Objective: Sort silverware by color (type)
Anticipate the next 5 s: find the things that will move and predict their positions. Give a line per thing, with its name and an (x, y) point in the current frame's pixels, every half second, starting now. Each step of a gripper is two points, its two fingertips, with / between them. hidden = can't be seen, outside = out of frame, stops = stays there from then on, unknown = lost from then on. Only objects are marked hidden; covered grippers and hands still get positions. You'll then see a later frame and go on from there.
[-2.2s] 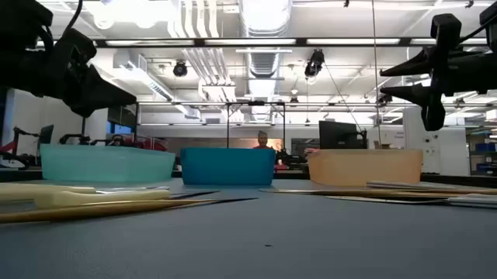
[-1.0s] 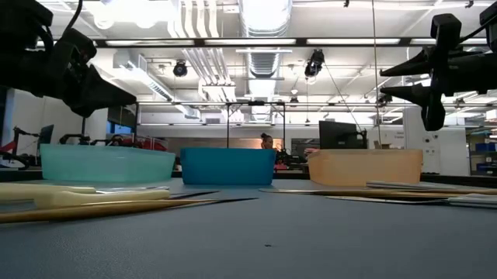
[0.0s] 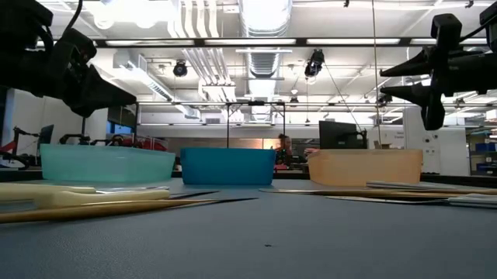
robot's left gripper: (135, 101)/(135, 101) (139, 80)/(139, 80) (137, 39)/(137, 39) (135, 32)/(135, 32) (129, 15)/(129, 15) outside (122, 2)/(122, 2) (123, 3)/(123, 3) (125, 8)/(125, 8) (126, 13)/(126, 13) (126, 13)/(126, 13)
robot's right gripper: (378, 93)/(379, 104) (378, 91)/(379, 102) (376, 82)/(376, 95) (360, 75)/(362, 86) (344, 73)/(349, 81) (298, 69)/(303, 76) (282, 106)/(282, 108) (312, 163)/(308, 160) (306, 187)/(306, 183) (311, 193)/(312, 189) (307, 193)/(308, 190)

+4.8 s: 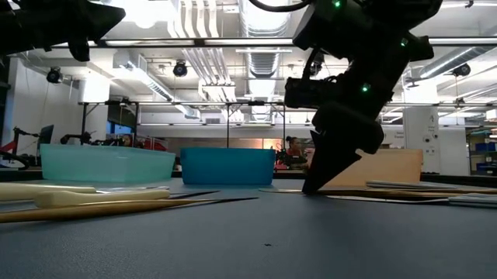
gold table knife: (352, 192) (352, 192) (342, 191) (318, 182) (263, 146) (215, 112) (201, 88) (210, 78) (229, 92) (231, 104) (234, 117)
robot's left gripper: (126, 13)/(126, 13) (126, 13)/(126, 13) (126, 13)/(126, 13) (126, 13)/(126, 13) (126, 13)/(126, 13) (126, 13)/(126, 13) (126, 13)/(126, 13) (127, 14)/(127, 14) (131, 21)/(131, 21) outside outside
robot's right gripper: (307, 193)/(308, 189) (310, 197)/(311, 194) (304, 195)/(304, 195) (282, 177)/(282, 177) (241, 134)/(241, 134) (211, 89)/(211, 89) (204, 71)/(205, 71) (214, 56)/(214, 56) (235, 76)/(235, 76) (244, 92)/(244, 92) (237, 102)/(237, 102)

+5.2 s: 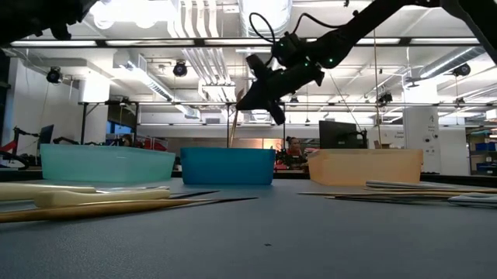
gold table knife: (235, 122) (235, 132) (235, 143) hidden hidden hidden hidden hidden hidden hidden hidden
robot's left gripper: outside outside outside outside outside (113, 5)/(113, 5) (128, 49)/(128, 49) (140, 40)/(140, 40) (146, 33)/(146, 33) (171, 36)/(171, 36) (195, 67)/(195, 67)
robot's right gripper: (236, 108)/(236, 108) (235, 120)/(235, 120) (234, 133)/(234, 133) (234, 134)/(235, 135) (233, 133)/(236, 136) (234, 107)/(236, 110) (246, 52)/(247, 55) (270, 4)/(269, 10) (331, 7)/(326, 16) (359, 85)/(356, 90) (379, 109)/(377, 113)

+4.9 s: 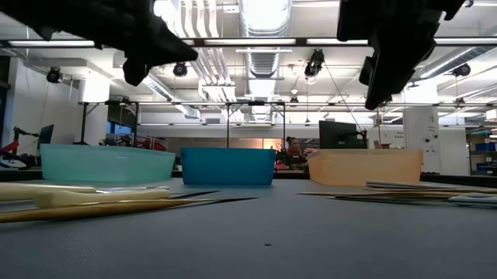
robot's left gripper: (196, 59)/(196, 59) (184, 78)/(184, 78) (186, 79)/(186, 79) (190, 79)/(190, 79) (133, 75)/(133, 75) (104, 86)/(104, 86) (101, 104)/(101, 104) (82, 129)/(85, 127) (75, 139)/(84, 138) (72, 160)/(89, 163) (77, 171)/(93, 177)
robot's right gripper: (375, 104)/(372, 108) (374, 130)/(374, 131) (381, 134)/(382, 136) (388, 137)/(389, 138) (352, 126)/(351, 128) (306, 89)/(305, 92) (317, 71)/(315, 74) (320, 57)/(318, 59) stops

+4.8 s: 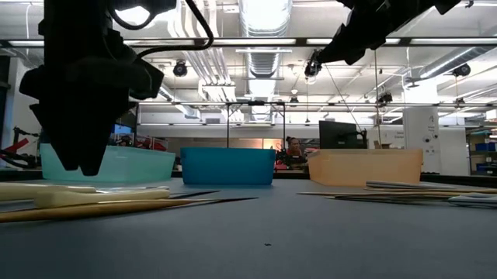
cream-handled knife: (65, 191) (65, 191) (65, 191) (65, 191) (68, 191) (66, 184) (84, 151) (106, 112) (120, 98) (128, 104) (146, 105)
robot's left gripper: (75, 168)/(91, 173) (77, 188)/(93, 193) (78, 195)/(91, 199) (81, 197)/(87, 198) (83, 197)/(85, 197) (80, 184)/(81, 184) (82, 161)/(83, 161) (123, 104)/(124, 103) (133, 99)/(134, 99) (134, 104)/(135, 104) (150, 104)/(151, 104)

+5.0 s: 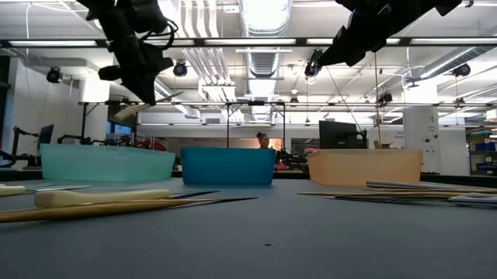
cream-handled knife: (146, 105) (138, 114) (130, 123) (122, 133) (120, 143) (119, 149) hidden hidden hidden hidden hidden
robot's left gripper: (150, 104)/(151, 104) (136, 110)/(137, 110) (127, 125)/(128, 125) (125, 131)/(126, 130) (121, 140)/(122, 140) (114, 152)/(115, 152) (113, 159)/(114, 159) (112, 164)/(113, 164) stops

